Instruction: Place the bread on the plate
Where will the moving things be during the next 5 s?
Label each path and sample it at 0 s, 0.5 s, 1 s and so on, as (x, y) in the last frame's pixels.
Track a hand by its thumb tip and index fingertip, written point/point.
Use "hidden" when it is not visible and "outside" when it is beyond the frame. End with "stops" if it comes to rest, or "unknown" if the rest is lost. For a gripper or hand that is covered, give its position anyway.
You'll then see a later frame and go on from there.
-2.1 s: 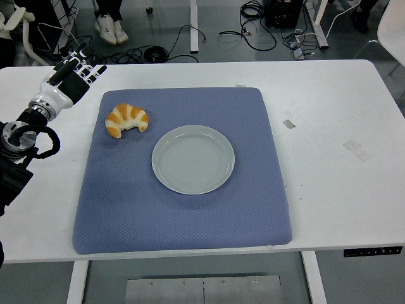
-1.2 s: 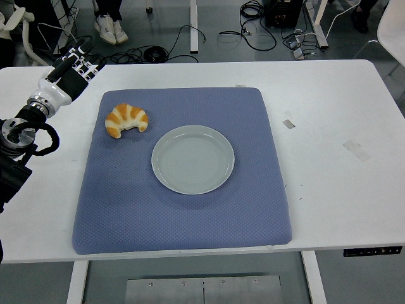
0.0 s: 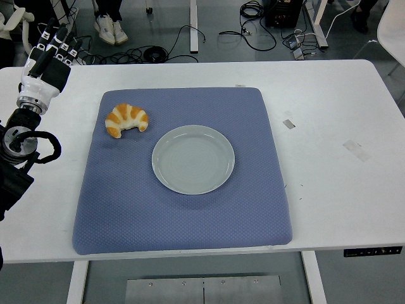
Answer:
five-fingered robot hand: (72, 34)/(53, 20) (75, 35)/(56, 21) (87, 44)/(70, 30) (108, 56)/(92, 31) (136, 69)/(119, 39) (152, 93)/(153, 46) (128, 113)/(140, 67) (122, 126)/(137, 83) (119, 139)/(133, 97) (132, 132)/(144, 92) (127, 124)/(139, 86)

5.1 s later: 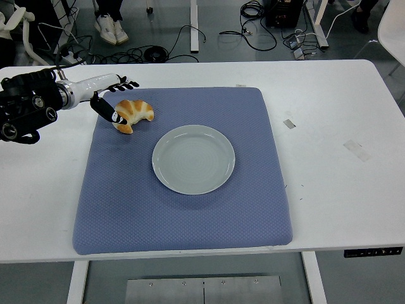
croissant bread: (132, 115) (132, 116) (130, 117) (150, 118) (184, 118) (197, 139) (193, 149) (192, 154) stops
five-fingered robot hand: (127, 123)/(139, 85) (132, 125)/(143, 95) (135, 119)/(143, 102) (156, 116)/(165, 104) (190, 118)/(201, 106) (203, 141)/(216, 130) (200, 150)/(213, 140) (198, 154)/(211, 146) (196, 155)/(212, 143) (194, 156)/(218, 126) (194, 136)/(221, 91)

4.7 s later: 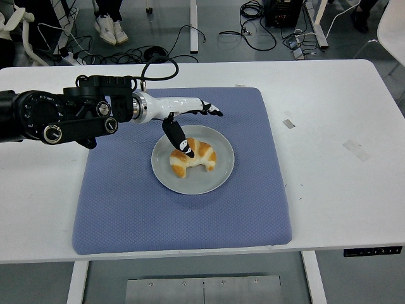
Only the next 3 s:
five-fingered robot hand: (193, 156)/(222, 115) (194, 124)/(217, 77) (188, 99)/(193, 49) (171, 77)/(164, 34) (144, 66)/(135, 32) (127, 56)/(114, 29) (120, 55)/(104, 32)

